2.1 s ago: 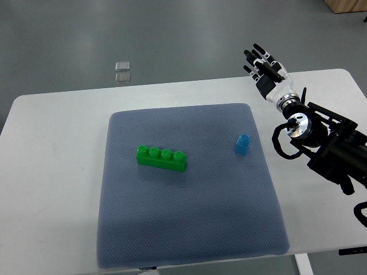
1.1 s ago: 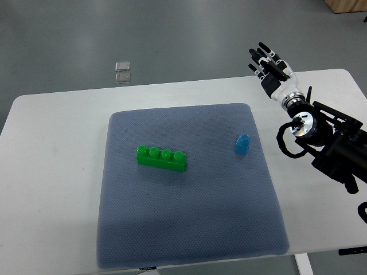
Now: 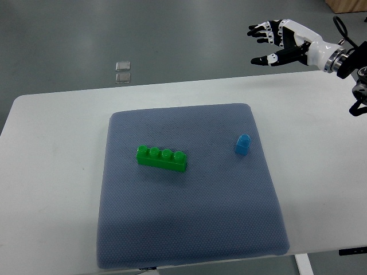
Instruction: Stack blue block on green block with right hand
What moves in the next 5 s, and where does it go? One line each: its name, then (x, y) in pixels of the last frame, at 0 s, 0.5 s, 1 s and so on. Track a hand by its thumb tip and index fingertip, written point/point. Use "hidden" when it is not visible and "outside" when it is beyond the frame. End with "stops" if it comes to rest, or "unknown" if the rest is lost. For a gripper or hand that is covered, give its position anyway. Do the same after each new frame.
small blue block: (243, 145) (243, 145) (243, 145) (243, 145) (243, 145) (243, 145) (242, 145) (241, 145) (240, 144) (239, 143) (237, 139)
right robot hand: (252, 61)/(249, 27) (255, 101)/(240, 78) (259, 132)/(236, 118) (257, 144)/(234, 133) (252, 147)/(228, 137) (251, 149)/(228, 140) (249, 150)/(227, 142) (246, 150)/(226, 144) (246, 148)/(228, 143) (244, 144)/(230, 141) (243, 141)/(229, 139)

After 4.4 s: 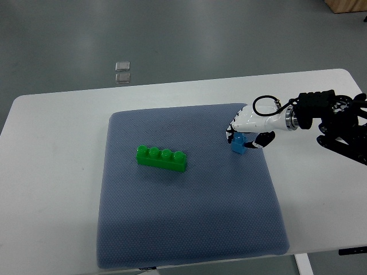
small blue block: (239, 143) (238, 140) (224, 133) (189, 131) (166, 143) (165, 147) (163, 149) (164, 148) (165, 149) (165, 150) (165, 152)
right robot hand: (244, 145)/(230, 142) (243, 142)/(229, 139) (229, 134)/(215, 132) (195, 132)/(180, 131) (173, 143)/(157, 144) (171, 147)/(155, 149) (169, 149)/(153, 150) (170, 149)/(154, 150) (172, 149)/(156, 150) (172, 151)/(156, 152) (172, 152)/(155, 153)

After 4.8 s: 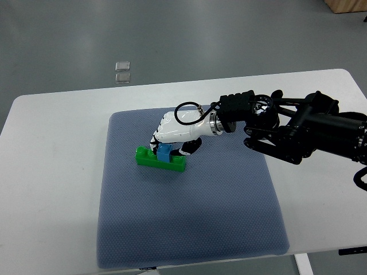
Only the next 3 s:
right robot hand: (171, 152)/(155, 154) (173, 152)/(155, 151) (175, 152)/(155, 149) (179, 137)/(158, 128) (184, 119)/(161, 103) (205, 82)/(196, 64) (229, 41)/(239, 21)

